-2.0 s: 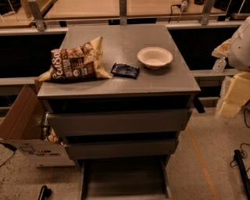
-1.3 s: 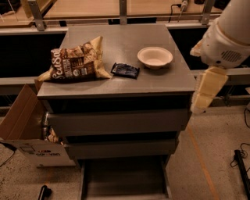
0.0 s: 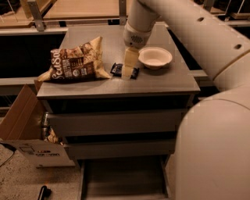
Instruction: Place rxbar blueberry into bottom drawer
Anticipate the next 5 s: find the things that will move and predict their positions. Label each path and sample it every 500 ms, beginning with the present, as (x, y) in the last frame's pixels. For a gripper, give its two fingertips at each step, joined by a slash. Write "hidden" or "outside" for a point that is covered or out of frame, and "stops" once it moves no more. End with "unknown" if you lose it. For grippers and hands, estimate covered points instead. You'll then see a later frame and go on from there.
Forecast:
dark blue snack bar: (125, 71) (125, 71) (125, 71) (126, 72) (127, 74) (128, 71) (128, 62) (124, 85) (122, 98) (120, 108) (108, 136)
robot gripper with tan fingers: (125, 79)/(127, 66) (121, 81)/(124, 66) (119, 82)/(124, 67) (118, 82)/(122, 71) (119, 80)/(121, 73) (119, 77)/(121, 70) (118, 68)/(120, 61) (113, 91)/(114, 82) (110, 104)/(111, 95) (108, 111)/(109, 102) (97, 140)/(101, 126)

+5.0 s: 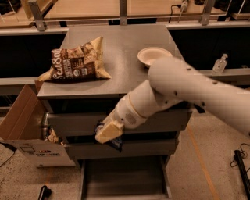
dark blue snack bar: (108, 136) (120, 147) (125, 157) (131, 172) (131, 179) (131, 180) (132, 173) (133, 174) (135, 173) stops
robot gripper with tan fingers: (97, 140)/(101, 126) (110, 151)/(114, 136) (115, 160)/(120, 145) (121, 173)/(127, 161) (122, 179)/(128, 168) (123, 179)/(128, 169) (125, 173)/(130, 162) (126, 176)/(131, 166) (128, 174)/(132, 165) stops

